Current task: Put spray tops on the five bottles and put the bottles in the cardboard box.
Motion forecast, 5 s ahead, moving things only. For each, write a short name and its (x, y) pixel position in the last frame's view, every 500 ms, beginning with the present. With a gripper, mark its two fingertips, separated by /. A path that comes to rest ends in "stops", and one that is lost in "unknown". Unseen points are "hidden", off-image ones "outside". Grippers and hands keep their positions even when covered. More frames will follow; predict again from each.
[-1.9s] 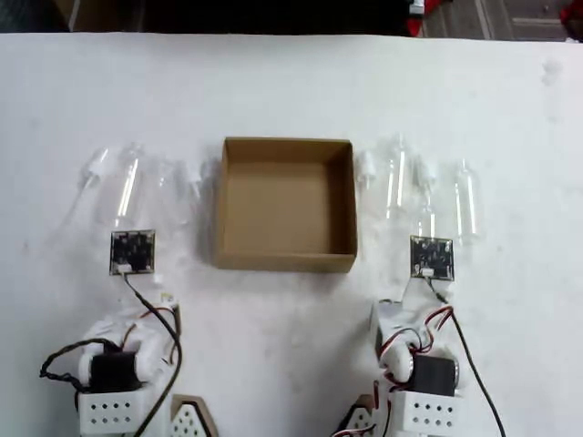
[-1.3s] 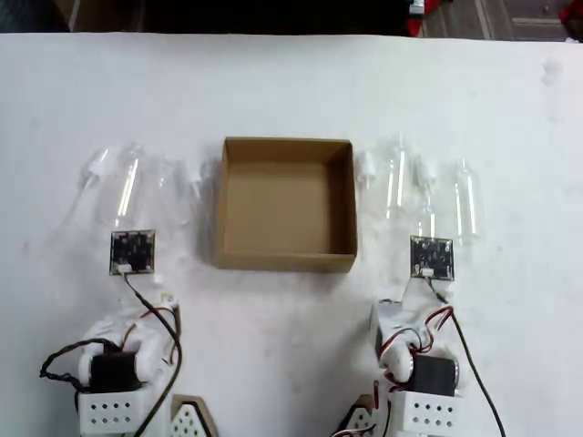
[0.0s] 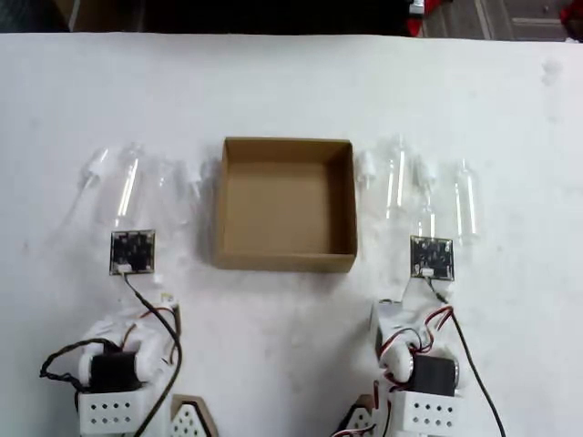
left gripper: (136, 284)/(142, 284) (136, 284)/(142, 284) (136, 284)/(142, 284) (136, 284)/(142, 284) (136, 284)/(142, 284) (136, 278)/(143, 278) (140, 247)/(146, 247) (125, 232)/(131, 232) (99, 232)/(105, 232) (94, 232)/(102, 231) (98, 202)/(117, 203)
right gripper: (408, 286)/(414, 286) (408, 286)/(414, 286) (408, 286)/(414, 286) (408, 286)/(414, 286) (408, 286)/(414, 286) (401, 277)/(407, 277) (365, 232)/(371, 231) (354, 216)/(361, 215) (353, 211)/(360, 209) (363, 208)/(369, 207) (368, 207)/(374, 207)

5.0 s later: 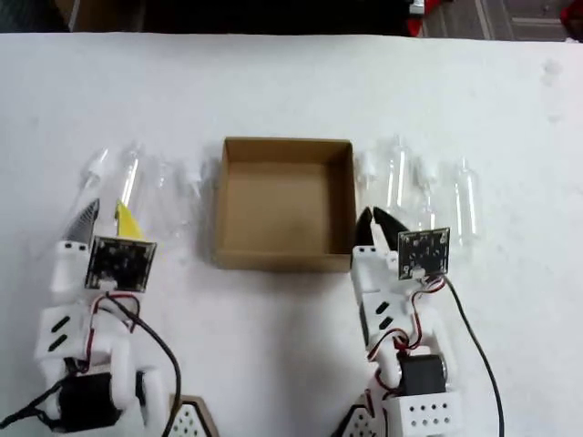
left gripper: (97, 198)/(118, 200) (93, 184)/(116, 187) (101, 163)/(127, 167) (116, 138)/(145, 142) (125, 130)/(158, 134) (123, 133)/(159, 138) (116, 141)/(151, 144) (118, 149)/(153, 153) (125, 152)/(160, 158) (130, 155)/(161, 160) (144, 157)/(158, 161)

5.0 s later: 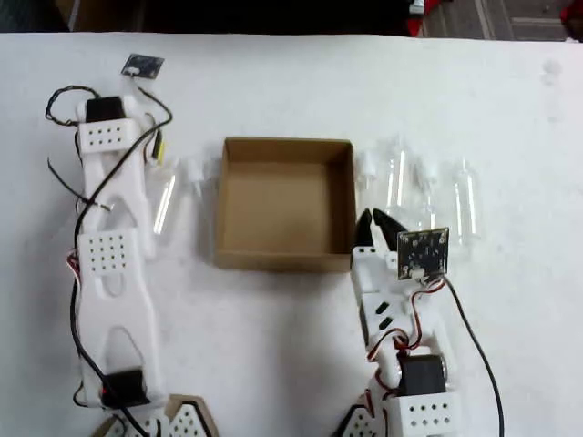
clear plastic bottle: (128, 187) (135, 171) (178, 172) hidden (225, 159) (241, 157) (244, 157) (241, 158) stops
left gripper: (143, 158)/(158, 163) (153, 131)/(168, 136) (199, 129)/(215, 134) (230, 120)/(247, 124) (239, 101)/(255, 102) (254, 99)/(269, 99) (250, 107)/(263, 107) (243, 109)/(256, 108) (244, 106)/(259, 105) (241, 107)/(269, 105) (210, 93)/(242, 87)

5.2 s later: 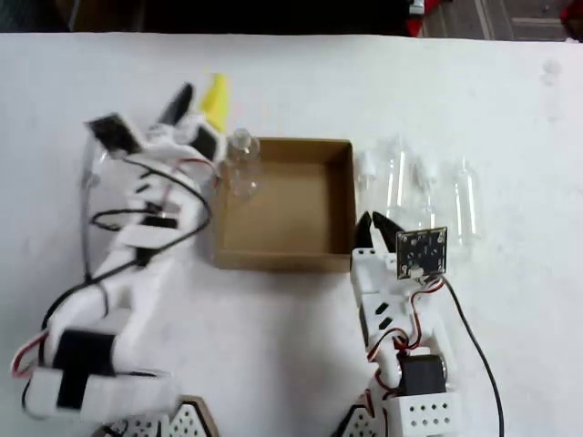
clear plastic bottle: (159, 201) (159, 201) (159, 201) (159, 201) (158, 201) (148, 198) (139, 194) (135, 193) stops
white spray top with tube: (198, 187) (198, 187) (198, 187) (198, 187) (196, 189) (187, 197) (184, 199) stops
left gripper: (190, 83)/(221, 74) (121, 75)/(154, 66) (137, 113)/(171, 110) (152, 146)/(186, 149) (159, 158)/(190, 162) (161, 161)/(185, 166) (155, 156)/(176, 159) (139, 149)/(167, 153) (132, 153)/(164, 160) (139, 159)/(168, 167) (144, 160)/(168, 166)

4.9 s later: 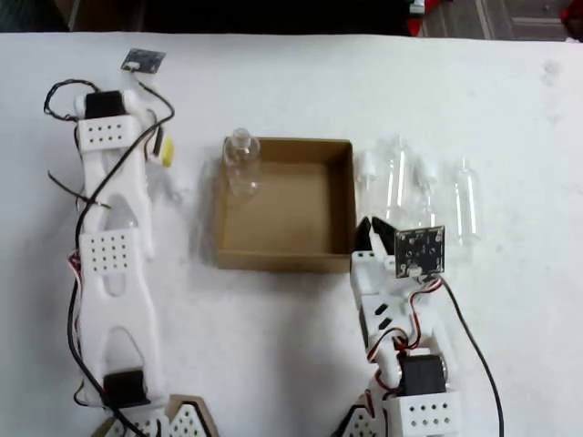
clear plastic bottle: (132, 191) (133, 191) (134, 179) (136, 168) (173, 185) (194, 195) (221, 204) (236, 213) stops
left gripper: (141, 159)/(168, 167) (153, 161)/(168, 166) (147, 138)/(162, 142) (141, 116)/(157, 118) (180, 127)/(197, 130) (205, 129)/(224, 133) (225, 146)/(247, 153) (228, 169)/(251, 172) (224, 172)/(247, 176) (224, 171)/(246, 176) (228, 177)/(248, 181)

